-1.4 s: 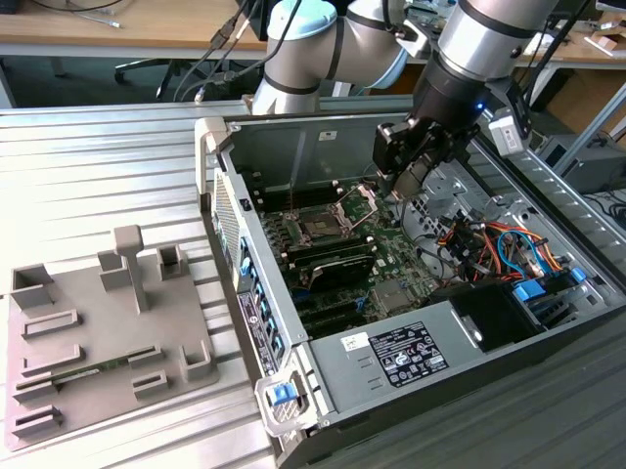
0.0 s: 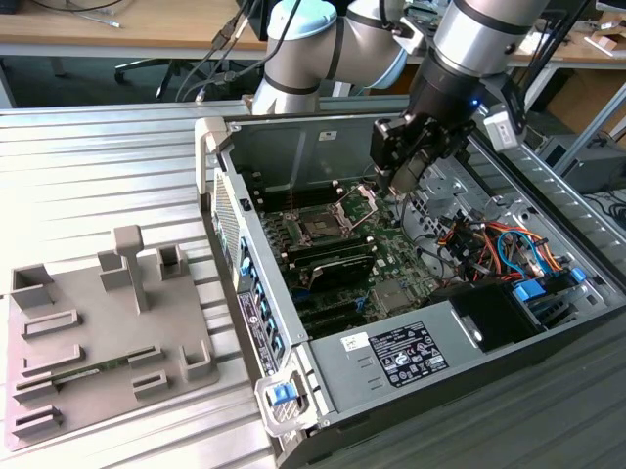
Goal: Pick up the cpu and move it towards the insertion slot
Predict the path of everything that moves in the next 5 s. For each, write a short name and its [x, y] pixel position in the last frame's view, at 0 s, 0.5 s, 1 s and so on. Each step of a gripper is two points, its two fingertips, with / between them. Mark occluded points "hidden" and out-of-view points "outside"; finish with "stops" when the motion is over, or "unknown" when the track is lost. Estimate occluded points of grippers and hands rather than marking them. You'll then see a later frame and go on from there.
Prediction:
black robot gripper: [382, 189]/[398, 193] [381, 187]/[397, 191] [380, 185]/[395, 189] [379, 183]/[394, 187] [378, 181]/[392, 185] [377, 179]/[392, 183] [376, 177]/[391, 181] [375, 175]/[390, 179] [375, 174]/[389, 178] stops

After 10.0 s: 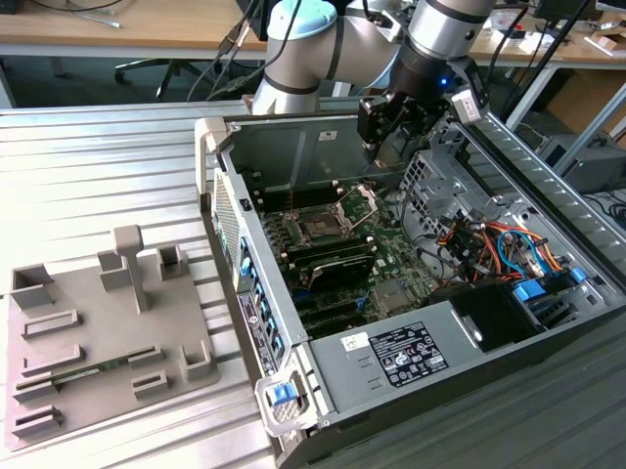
black robot gripper: [371, 162]/[384, 166] [371, 162]/[384, 166] [371, 162]/[384, 166] [371, 162]/[384, 166] [369, 164]/[382, 167] [366, 165]/[379, 169] [362, 166]/[376, 170] [360, 167]/[373, 171] stops

